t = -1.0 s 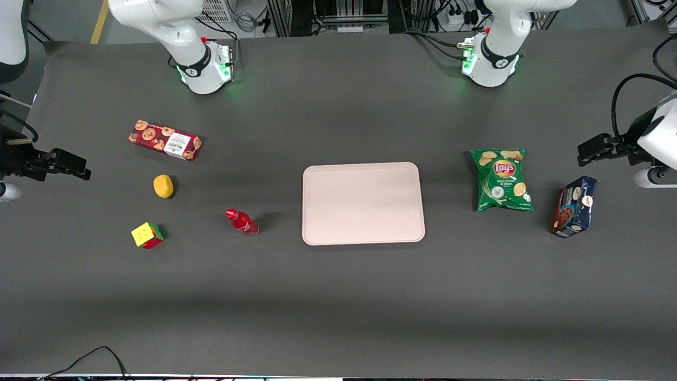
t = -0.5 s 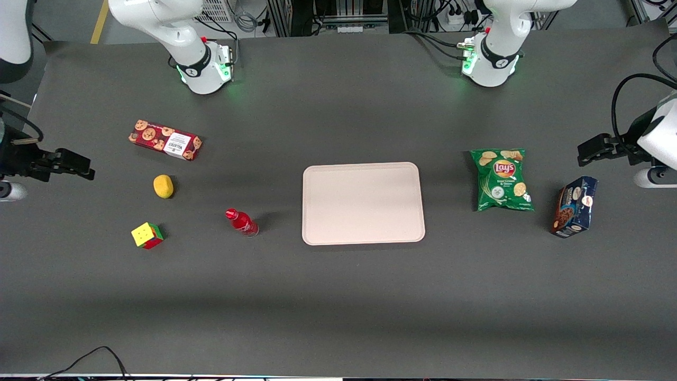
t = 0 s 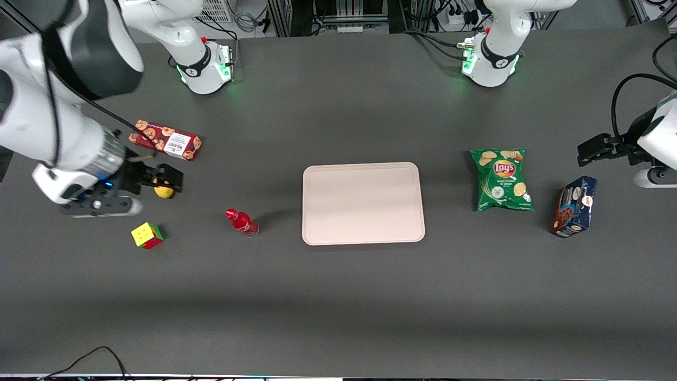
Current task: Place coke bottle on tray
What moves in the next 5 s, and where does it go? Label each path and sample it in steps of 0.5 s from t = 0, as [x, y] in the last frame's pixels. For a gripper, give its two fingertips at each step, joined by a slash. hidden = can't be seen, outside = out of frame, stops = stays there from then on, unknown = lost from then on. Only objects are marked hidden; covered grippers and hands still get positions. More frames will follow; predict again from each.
red coke bottle: [242, 222] [242, 222] [242, 222] [242, 222] [242, 222] [242, 221] [236, 210] [243, 184] [269, 174] [303, 188] [318, 197]
gripper: [142, 191]/[181, 189] [193, 207]/[226, 205] [211, 216]/[242, 213] [215, 216]/[244, 213] [223, 217]/[245, 215] [230, 218]/[240, 217] [224, 209]/[235, 208] [226, 173]/[239, 171] [268, 146]/[281, 146] [304, 177]/[316, 177] [312, 189]/[323, 190]

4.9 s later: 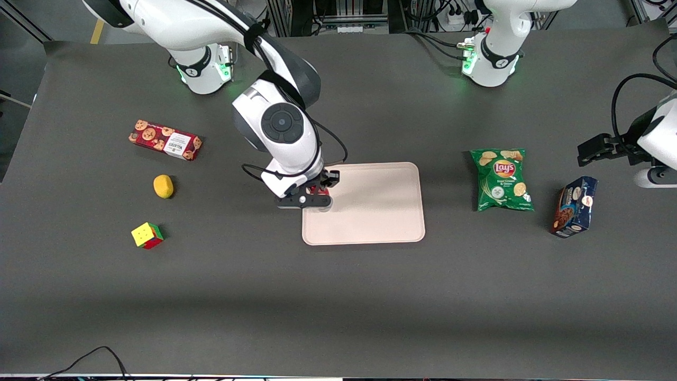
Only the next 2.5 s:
gripper: [313, 188]/[324, 188] [312, 193]/[323, 193] [313, 196]/[323, 196] [307, 196]/[329, 197] [265, 201]/[299, 204] [152, 183]/[189, 181]

